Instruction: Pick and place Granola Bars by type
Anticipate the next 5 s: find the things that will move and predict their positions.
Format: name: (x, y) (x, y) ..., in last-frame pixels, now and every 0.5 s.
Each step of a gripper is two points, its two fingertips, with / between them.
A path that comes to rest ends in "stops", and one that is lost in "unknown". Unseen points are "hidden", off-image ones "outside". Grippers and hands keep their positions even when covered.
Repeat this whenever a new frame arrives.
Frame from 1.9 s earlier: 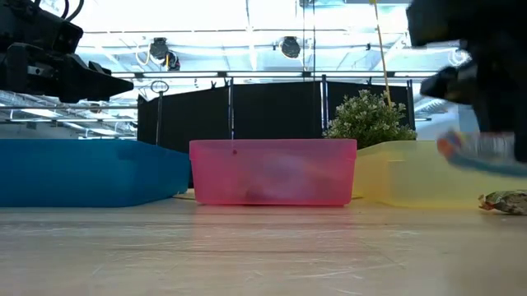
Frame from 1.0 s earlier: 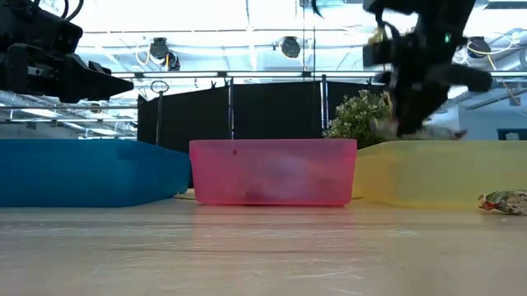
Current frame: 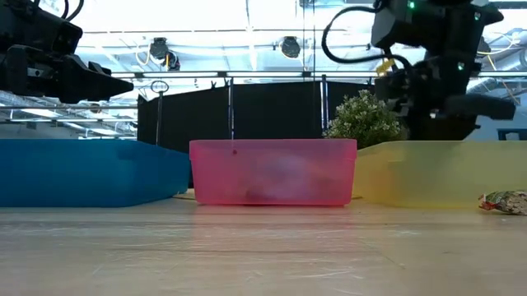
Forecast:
teal-wrapped granola bar: (508, 202) (508, 202) (508, 202) (508, 202) (508, 202) (515, 203) (516, 205) (495, 117) (465, 83) (421, 129) hidden
robot's right gripper: (425, 161)/(414, 157) (432, 89)/(422, 92) outside outside outside outside outside outside (429, 61)/(426, 64) (421, 131)/(420, 131) (426, 164)/(424, 164)

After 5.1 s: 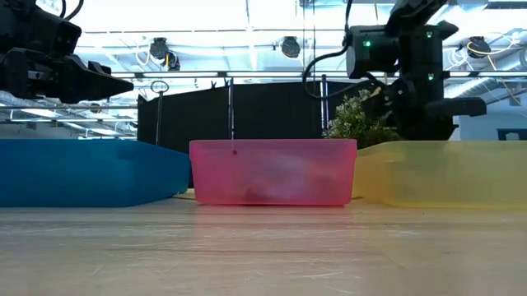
robot's left gripper: (132, 86)/(128, 85) (136, 88)/(134, 88) (137, 78)/(134, 77) (131, 58)/(131, 58) (130, 56)/(130, 56) (135, 60)/(134, 60) (119, 25)/(119, 25) (120, 31)/(120, 31) (125, 46)/(124, 45) (126, 52)/(126, 52) (129, 53)/(124, 50)
robot's right gripper: (428, 164)/(425, 164) (418, 129)/(412, 130) (407, 47)/(405, 49) (421, 38)/(421, 38) (424, 45)/(424, 45) (419, 69)/(419, 69) (424, 54)/(424, 54) stops

